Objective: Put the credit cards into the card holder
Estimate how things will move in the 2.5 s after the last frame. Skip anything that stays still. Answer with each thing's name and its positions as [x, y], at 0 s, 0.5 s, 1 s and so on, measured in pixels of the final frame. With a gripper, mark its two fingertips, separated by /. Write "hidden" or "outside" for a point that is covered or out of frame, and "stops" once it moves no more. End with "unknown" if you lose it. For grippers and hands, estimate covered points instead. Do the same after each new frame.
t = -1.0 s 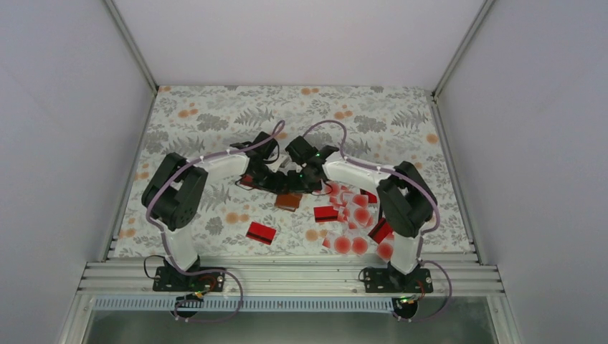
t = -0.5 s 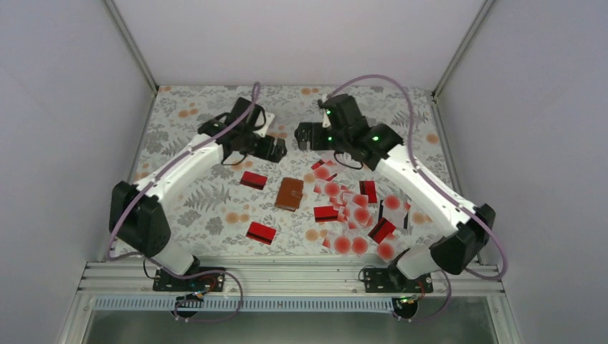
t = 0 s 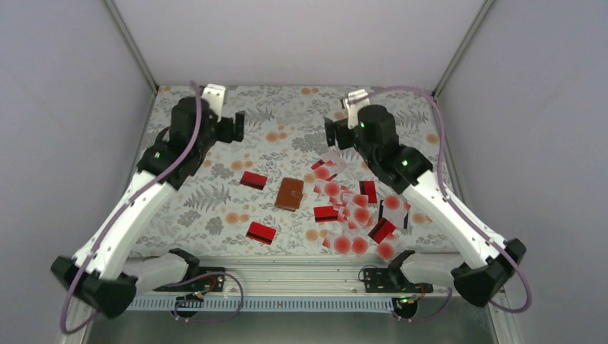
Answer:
robot's left gripper: [208, 105]/[244, 113] [186, 149]/[219, 154] [174, 158]/[203, 157] [182, 147]/[212, 149] stops
robot's right gripper: [326, 118]/[361, 108] [362, 141]/[393, 137] [373, 154]/[402, 153] [373, 148]/[401, 146] stops

